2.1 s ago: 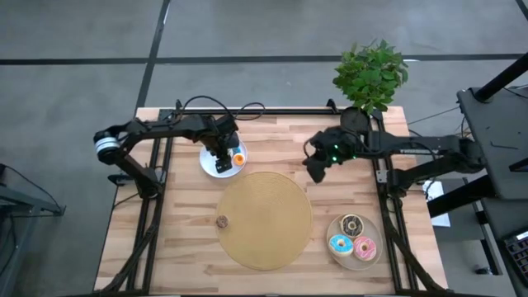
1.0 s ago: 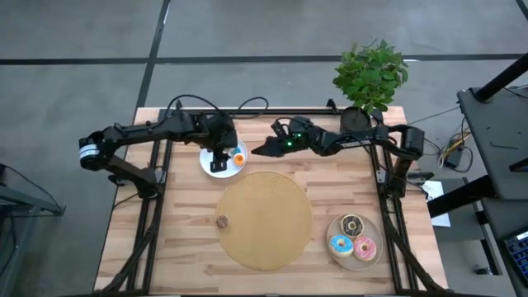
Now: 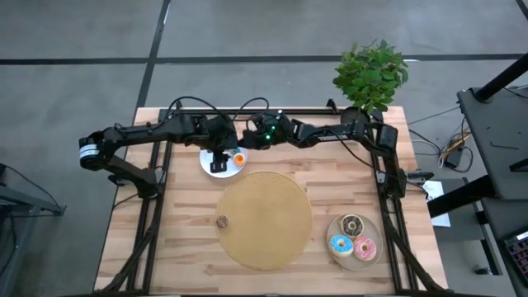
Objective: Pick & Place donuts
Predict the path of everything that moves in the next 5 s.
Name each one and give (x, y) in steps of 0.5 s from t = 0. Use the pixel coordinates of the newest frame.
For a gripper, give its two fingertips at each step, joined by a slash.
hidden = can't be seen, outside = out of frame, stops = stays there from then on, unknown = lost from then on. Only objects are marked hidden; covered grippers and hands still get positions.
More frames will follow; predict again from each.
robot's left gripper: (230, 146)/(230, 156) (232, 145)/(232, 156) (233, 146)/(233, 156) (235, 145)/(235, 155) (236, 145)/(236, 155) (235, 144)/(235, 154) (229, 139)/(230, 149) (217, 131)/(222, 139) (222, 136)/(227, 140) (224, 139)/(227, 140) (226, 140)/(228, 140)

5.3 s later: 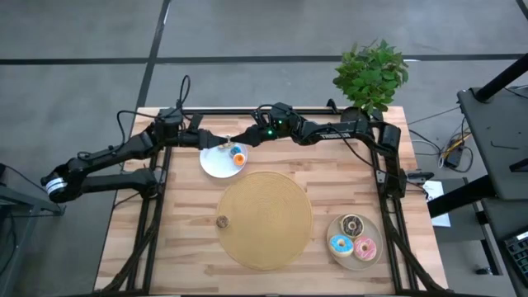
small white cream pastry: (227, 143) (227, 143) (227, 143) (227, 143) (228, 142) (225, 145) (218, 149) (211, 153) stops
robot's left gripper: (226, 140)/(228, 140) (227, 141)/(228, 141) (227, 141)/(228, 141) (227, 141)/(228, 141) (227, 140)/(227, 140) (224, 145)/(225, 145) (216, 150)/(218, 149) (209, 154)/(211, 153) stops
robot's right gripper: (231, 139)/(231, 139) (231, 139)/(231, 139) (231, 139)/(231, 139) (231, 138)/(231, 138) (232, 131)/(233, 131) (237, 127)/(237, 126) stops

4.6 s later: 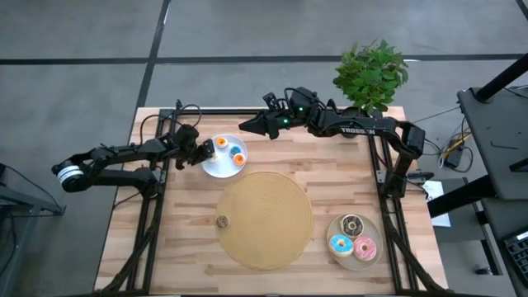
robot's left gripper: (209, 157)/(212, 156) (208, 158)/(213, 155) (203, 154)/(209, 152) (211, 145)/(217, 145) (213, 155)/(219, 157) (215, 177)/(220, 180) (213, 194)/(217, 198) (210, 207)/(214, 211) (208, 219)/(214, 221) (212, 223)/(219, 225) (212, 224)/(220, 225)
robot's right gripper: (240, 127)/(239, 126) (240, 127)/(239, 126) (240, 127)/(239, 125) (241, 130)/(240, 129) (245, 139)/(243, 138) (261, 158)/(260, 156) (271, 164)/(271, 161) (273, 179)/(273, 175) (274, 188)/(274, 184) stops

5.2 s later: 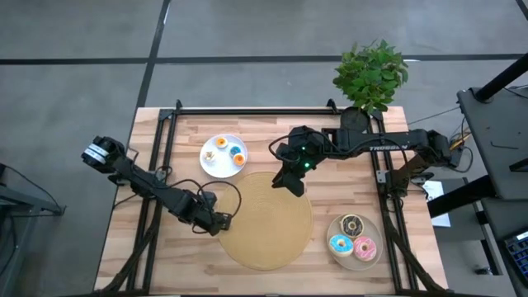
robot's left gripper: (213, 223)/(220, 225) (216, 220)/(223, 222) (216, 222)/(223, 223) (215, 223)/(221, 224) (217, 222)/(223, 224) (216, 223)/(223, 224) (218, 224)/(223, 225) (220, 224)/(223, 225) (220, 212)/(223, 213) (218, 185)/(221, 185) (216, 167)/(219, 167)

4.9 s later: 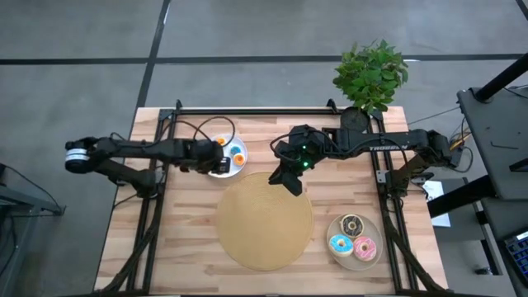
robot's left gripper: (216, 168)/(219, 169) (215, 166)/(218, 167) (213, 167)/(219, 168) (218, 164)/(224, 166) (235, 164)/(236, 165) (251, 172)/(251, 172) (253, 167)/(253, 167) (252, 167)/(252, 167) (254, 168)/(254, 168) (240, 167)/(240, 167) (225, 173)/(225, 173)
robot's right gripper: (269, 183)/(269, 181) (269, 183)/(269, 180) (268, 182)/(268, 179) (267, 181)/(267, 178) (267, 181)/(267, 178) (273, 177)/(273, 177) (293, 170)/(293, 170) (307, 170)/(307, 170) (305, 175)/(305, 175) (312, 176)/(312, 176) (319, 176)/(319, 176)

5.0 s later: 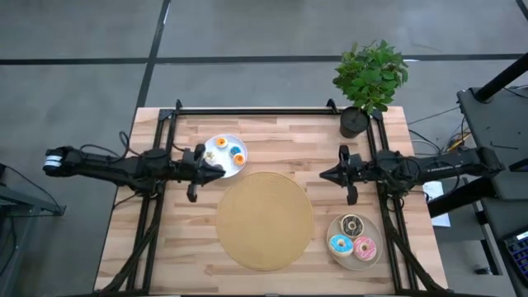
robot's left gripper: (225, 173)/(225, 173) (219, 176)/(219, 176) (215, 177)/(215, 177) (212, 178)/(212, 178) (211, 179)/(211, 179) stops
robot's right gripper: (319, 176)/(319, 176) (326, 175)/(326, 175) (332, 175)/(332, 175) (333, 176)/(333, 176) (332, 178)/(332, 178) (331, 179)/(331, 179) (329, 182)/(329, 182) (330, 182)/(330, 182) (331, 177)/(331, 177) (334, 175)/(334, 175) (334, 180)/(334, 180)

